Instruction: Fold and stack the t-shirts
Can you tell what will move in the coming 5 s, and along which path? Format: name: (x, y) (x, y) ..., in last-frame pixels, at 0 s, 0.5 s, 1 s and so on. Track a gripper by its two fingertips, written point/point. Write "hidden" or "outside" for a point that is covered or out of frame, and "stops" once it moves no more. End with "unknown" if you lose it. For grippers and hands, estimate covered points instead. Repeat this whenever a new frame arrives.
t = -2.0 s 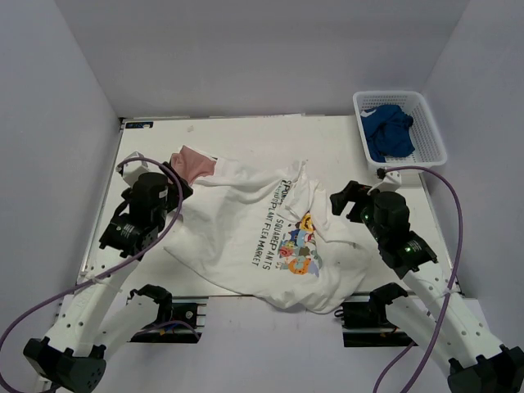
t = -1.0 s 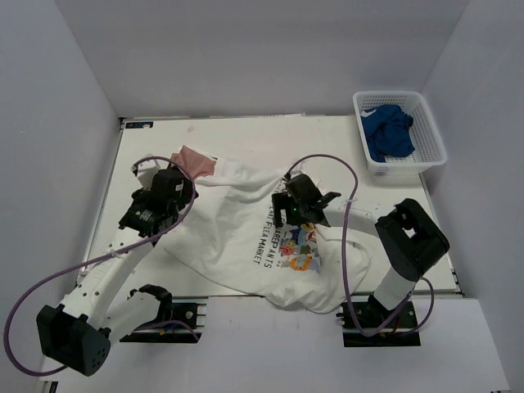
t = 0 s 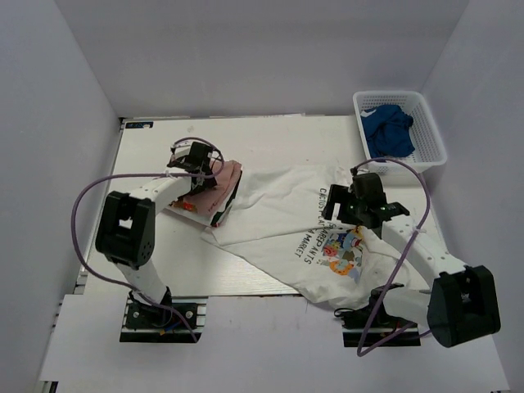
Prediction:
white printed t-shirt: (308, 231) (308, 229) (308, 229) (308, 229) (308, 229) (308, 229) (304, 230) (291, 232) (285, 231) (283, 227) (283, 212)
stack of folded shirts with pink top: (205, 191) (191, 156) (167, 148) (143, 140) stops
robot's left gripper: (180, 195)/(204, 186) (166, 170)/(185, 156) (132, 158)/(149, 144) (125, 149)/(144, 137) (164, 117)/(189, 108) (228, 157)/(251, 156) (249, 158)/(249, 158) (214, 170)/(214, 170) (201, 169)/(201, 169) (199, 171)/(199, 171) (189, 151)/(189, 151)
robot's right gripper: (323, 213)/(347, 217) (314, 213)/(336, 215) (311, 204)/(333, 206) (310, 199)/(332, 200) (332, 190)/(356, 195) (348, 198)/(372, 206) (347, 203)/(372, 209) (339, 206)/(362, 211) (320, 183)/(339, 188) (315, 183)/(316, 183) (327, 156)/(328, 157)

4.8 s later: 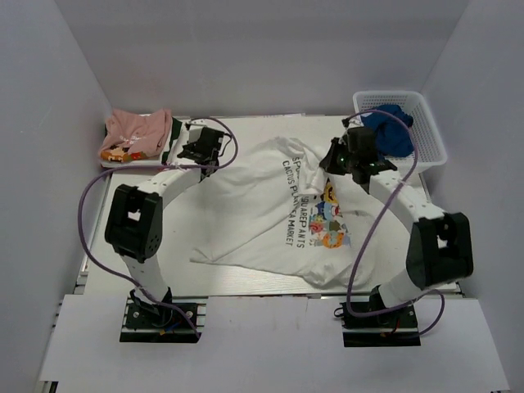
white printed t-shirt: (282, 212) (284, 213) (285, 213) (284, 213) (282, 211) (282, 211) (281, 210) (285, 196) (289, 210) (270, 233) (264, 242)
robot's left gripper: (194, 163)/(194, 163) (187, 148)/(187, 148) (195, 174)/(195, 174) (196, 174)/(196, 174) (196, 175)/(196, 175) (196, 175)/(196, 175) (191, 175)/(191, 175) (149, 134)/(149, 134) (6, 153)/(6, 153) (104, 95)/(104, 95) (171, 158)/(177, 156)
robot's right gripper: (322, 164)/(322, 164) (323, 167)/(327, 167) (305, 190)/(320, 190) (295, 188)/(306, 188) (290, 182)/(302, 181) (295, 185)/(300, 184) (298, 171)/(298, 171) (382, 125)/(382, 125) outside (422, 84)/(422, 84) (317, 132)/(329, 131)

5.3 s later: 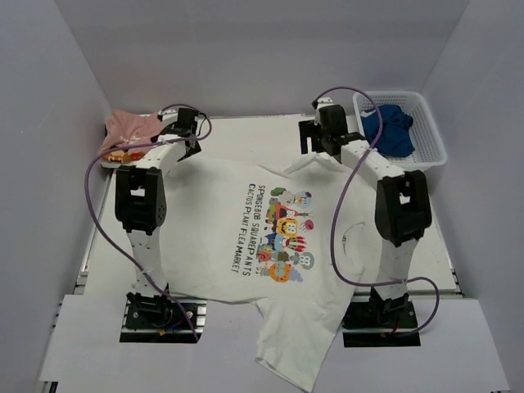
white printed t-shirt: (265, 244) (265, 244) (269, 230) (273, 211) (276, 196) (276, 196) (276, 196) (276, 196) (276, 196) (274, 192) (270, 181)
robot's left gripper: (165, 162)/(186, 153) (176, 174)/(200, 165) (184, 184)/(207, 176) (188, 168)/(209, 161) (194, 149)/(215, 142) (167, 179)/(191, 165) (161, 243)/(181, 224) (166, 242)/(169, 237) (167, 237)/(167, 237) (168, 232)/(168, 232) (170, 201)/(170, 201)
robot's right gripper: (304, 145)/(327, 141) (306, 196)/(330, 198) (313, 201)/(336, 205) (316, 174)/(338, 178) (315, 143)/(335, 146) (304, 161)/(329, 159) (299, 233)/(324, 226) (294, 281)/(315, 266) (310, 298)/(311, 297) (316, 264)/(316, 264) (318, 207)/(318, 207)

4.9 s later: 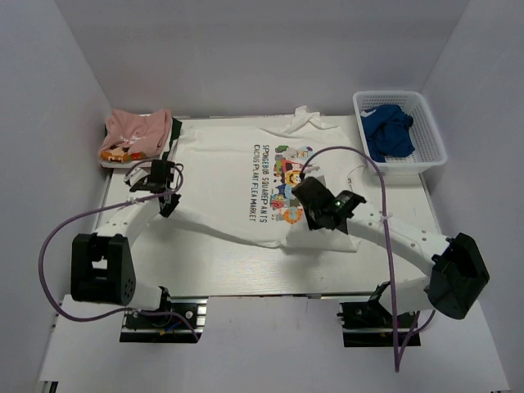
white printed t-shirt: (271, 183) (266, 174) (265, 168) (265, 168) (268, 176) (273, 194) (273, 214) (273, 214) (273, 214) (273, 214) (272, 218)
robot's left gripper: (170, 208)/(170, 208) (172, 186)/(172, 186) (166, 187)/(176, 175) (160, 189)/(176, 170) (180, 200)/(198, 183) (181, 234)/(200, 217) (171, 216)/(192, 197) (174, 170)/(193, 157) (178, 172)/(193, 162) (180, 168)/(190, 162) (182, 171)/(182, 171)
robot's right gripper: (316, 219)/(316, 219) (321, 176)/(321, 176) (318, 152)/(320, 151) (304, 173)/(327, 169) (302, 197)/(324, 198) (319, 232)/(342, 238) (320, 201)/(345, 205) (306, 127)/(329, 131) (298, 133)/(316, 133) (300, 139)/(306, 139) (311, 148)/(311, 148)

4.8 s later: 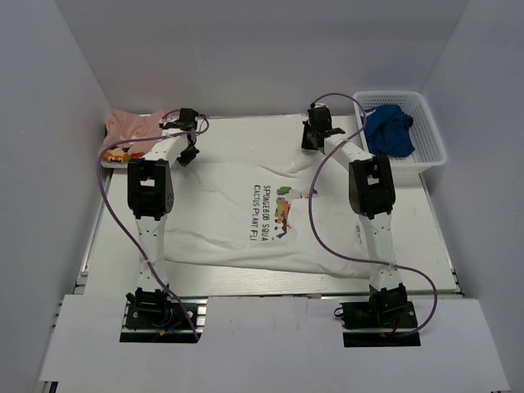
white printed t-shirt: (273, 214) (270, 225) (270, 230) (270, 234) (271, 235) (271, 235) (271, 236) (268, 235) (255, 222) (246, 213) (245, 212)
robot's left gripper: (184, 165)/(184, 165) (179, 183)/(179, 183) (177, 189)/(177, 189) (172, 225)/(175, 223) (162, 222)/(184, 204) (179, 238)/(200, 223) (178, 239)/(199, 224) (177, 242)/(198, 226) (192, 257)/(214, 243) (197, 261)/(225, 254) (224, 245)/(251, 247)
robot's right gripper: (306, 144)/(306, 144) (325, 174)/(325, 174) (335, 201)/(335, 201) (330, 242)/(335, 244) (330, 221)/(352, 227) (335, 227)/(335, 227) (347, 247)/(365, 259) (319, 231)/(344, 237) (278, 157)/(298, 161) (264, 159)/(285, 157) (270, 187)/(291, 186)

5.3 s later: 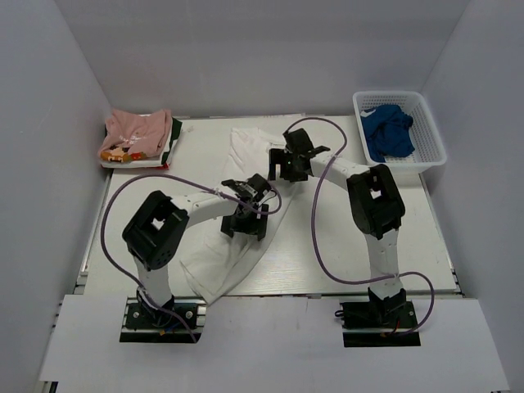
white printed t-shirt: (245, 211) (268, 186) (277, 190) (277, 190) (277, 190) (275, 199) (274, 194) (273, 179) (272, 169) stops
robot's left gripper: (234, 236)/(259, 239) (272, 207)/(296, 206) (240, 223)/(266, 220) (240, 257)/(256, 255) (256, 266)/(256, 266) (246, 283)/(246, 283) (250, 261)/(250, 261) (242, 195)/(242, 195) (241, 173)/(241, 173) (214, 193)/(238, 185) (199, 226)/(224, 216)
robot's right gripper: (270, 179)/(291, 180) (280, 141)/(298, 146) (298, 146)/(319, 148) (303, 238)/(324, 242) (307, 270)/(317, 273) (319, 281)/(319, 281) (317, 262)/(317, 262) (306, 194)/(306, 194) (299, 168)/(299, 168) (288, 172)/(309, 176) (252, 191)/(270, 188)

